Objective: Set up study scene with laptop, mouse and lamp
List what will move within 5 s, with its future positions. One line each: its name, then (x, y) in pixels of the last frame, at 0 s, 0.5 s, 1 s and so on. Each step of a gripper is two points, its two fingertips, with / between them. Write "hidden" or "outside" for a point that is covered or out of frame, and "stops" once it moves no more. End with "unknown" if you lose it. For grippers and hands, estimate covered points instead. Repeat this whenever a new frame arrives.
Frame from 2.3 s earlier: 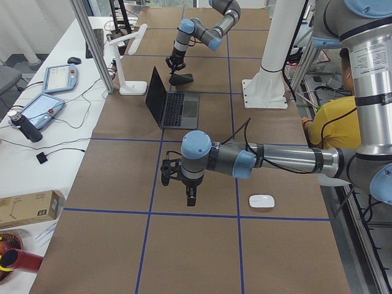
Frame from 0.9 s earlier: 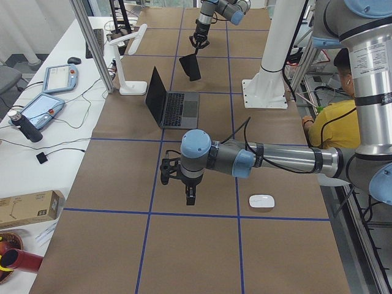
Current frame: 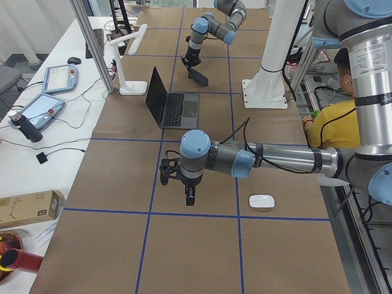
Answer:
black mouse pad: (198, 77) (191, 81) (186, 83) (183, 83) stops
robot's left gripper: (189, 202)/(189, 181) (189, 202)/(189, 181) (189, 202)/(189, 181) (189, 202)/(189, 181) (188, 201)/(189, 180) (184, 196)/(185, 175) (184, 193)/(186, 172) (190, 175)/(193, 154) (211, 183)/(213, 164) (237, 197)/(236, 180) (249, 211)/(247, 192)
robot's right gripper: (189, 72)/(189, 72) (181, 78)/(181, 78) (175, 79)/(175, 79) (169, 78)/(175, 80) (168, 74)/(180, 75) (177, 61)/(187, 58) (187, 41)/(192, 34) (196, 16)/(197, 9) (205, 5)/outside stops

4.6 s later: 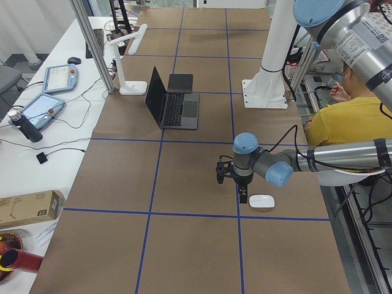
white computer mouse: (262, 201) (262, 201) (262, 201) (262, 201) (262, 201) (262, 201) (262, 201) (259, 194) (256, 184) (254, 175) (241, 152)
robot's left gripper: (240, 201)/(240, 183) (251, 212)/(248, 194) (257, 209)/(253, 191) (260, 210)/(257, 192) (261, 209)/(258, 191) (262, 210)/(260, 192) (263, 209)/(262, 193) (264, 207)/(263, 194) (263, 201)/(262, 189) (258, 185)/(257, 174) (246, 158)/(245, 147)

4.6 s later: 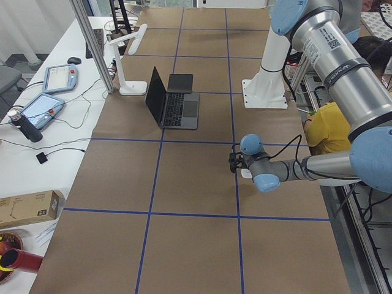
white computer mouse: (253, 173) (237, 146) (221, 120) (205, 94) (196, 89) (187, 83) (178, 78) (178, 79) stops
robot's left gripper: (256, 180)/(255, 168) (242, 153)/(241, 142) (225, 128)/(225, 118) (207, 101)/(207, 93) (190, 85)/(190, 79) (182, 80)/(182, 74) (180, 83)/(180, 77) (182, 83)/(183, 74) (184, 85)/(185, 75) (185, 104)/(189, 93) (174, 140)/(183, 127)

